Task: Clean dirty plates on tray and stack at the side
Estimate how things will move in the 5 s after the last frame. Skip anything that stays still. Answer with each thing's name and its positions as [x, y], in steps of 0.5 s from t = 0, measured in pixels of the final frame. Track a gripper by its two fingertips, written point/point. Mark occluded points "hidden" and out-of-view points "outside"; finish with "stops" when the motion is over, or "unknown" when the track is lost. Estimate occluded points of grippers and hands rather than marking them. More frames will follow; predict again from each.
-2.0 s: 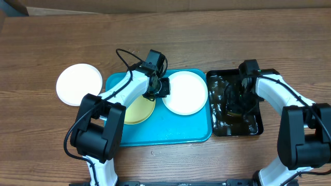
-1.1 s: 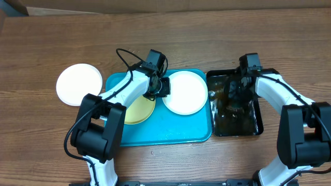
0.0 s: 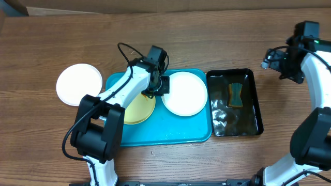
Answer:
white plate: [185, 94] [192, 82] [199, 69] [231, 76] [246, 81] [236, 84] [184, 61] [99, 73] [69, 79] [81, 84] [79, 84]
robot's left gripper: [162, 93]/[162, 93] [152, 75]/[153, 75] [178, 63]/[178, 63] [212, 69]/[212, 69] [234, 73]/[234, 73] [223, 73]/[223, 73] [155, 57]/[155, 57] [53, 81]/[53, 81] [53, 95]/[55, 91] [81, 99]/[88, 90] [107, 96]/[118, 92]
robot's right gripper: [263, 67]/[287, 76] [270, 67]/[294, 78] stops

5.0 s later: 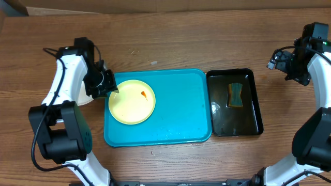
yellow plate: [132, 102] [132, 102] [133, 102] [142, 100] [161, 97] [171, 95] stops
robot's left gripper: [107, 96]/[118, 92] [106, 97]/[114, 94] [110, 103]/[115, 101] [119, 106]/[124, 104] [140, 103]/[146, 102] [148, 100]/[153, 100] [149, 99]/[150, 99] [146, 98]/[152, 98] [148, 95]/[152, 94] stops
robot's right gripper: [270, 67]/[294, 78] [270, 67]/[294, 78] [270, 67]/[294, 78] [270, 67]/[294, 78] [270, 67]/[294, 78] [270, 67]/[294, 78] [270, 67]/[294, 78] [270, 67]/[294, 78] [270, 67]/[294, 78] [259, 70]/[278, 80] [237, 86]/[254, 90]

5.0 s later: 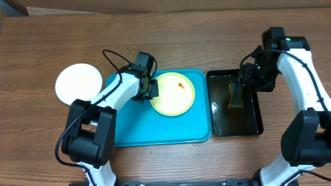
robot's right gripper: [237, 86]/[254, 90] [226, 99]/[242, 101] [228, 108]/[242, 110] [225, 99]/[244, 100] [226, 96]/[242, 98] [233, 90]/[239, 90] [228, 91]/[244, 92] [235, 97]/[235, 97] [238, 92]/[238, 92] [242, 96]/[242, 96] [239, 95]/[239, 95]

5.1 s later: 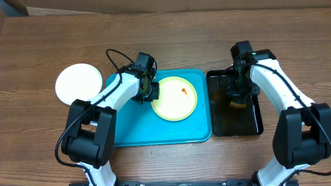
green and yellow sponge: [238, 99] [211, 91] [189, 89] [190, 93] [189, 95] [183, 97] [184, 94] [231, 86] [235, 96] stops
robot's right gripper: [239, 96]/[239, 96] [205, 78]/[205, 78] [188, 86]/[188, 86] [189, 90]/[191, 89] [189, 92]/[189, 92] [178, 103]/[178, 103] [182, 91]/[182, 91] [230, 86]/[230, 86] [231, 93]/[239, 93] [231, 95]/[241, 95] [227, 91]/[244, 93]

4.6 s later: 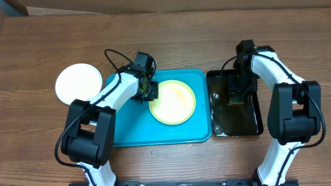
robot's right gripper: [231, 95]/[241, 95] [227, 91]/[244, 92] [227, 89]/[242, 90] [226, 89]/[244, 90] [226, 95]/[244, 97] [227, 98]/[245, 100] [229, 92]/[243, 93] [235, 91]/[236, 91] [239, 86]/[239, 86] [235, 86]/[235, 86] [229, 86]/[240, 87]

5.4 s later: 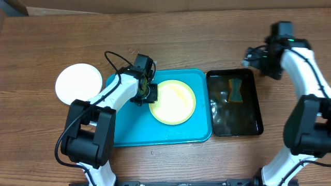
yellow plate: [172, 102] [172, 85] [179, 69] [214, 63] [241, 61] [235, 61] [212, 62] [142, 53] [74, 67] [63, 80] [79, 84]
robot's left gripper: [148, 100]/[153, 100] [149, 95]/[149, 95] [153, 65]/[153, 65] [189, 55]/[190, 55] [226, 56]/[226, 56] [225, 46]/[225, 46] [197, 60]/[197, 61] [115, 56]/[115, 56] [35, 91]/[35, 91] [50, 96]/[50, 96] [52, 99]/[61, 86]
robot's right gripper: [245, 65]/[267, 74] [265, 66]/[286, 79] stops

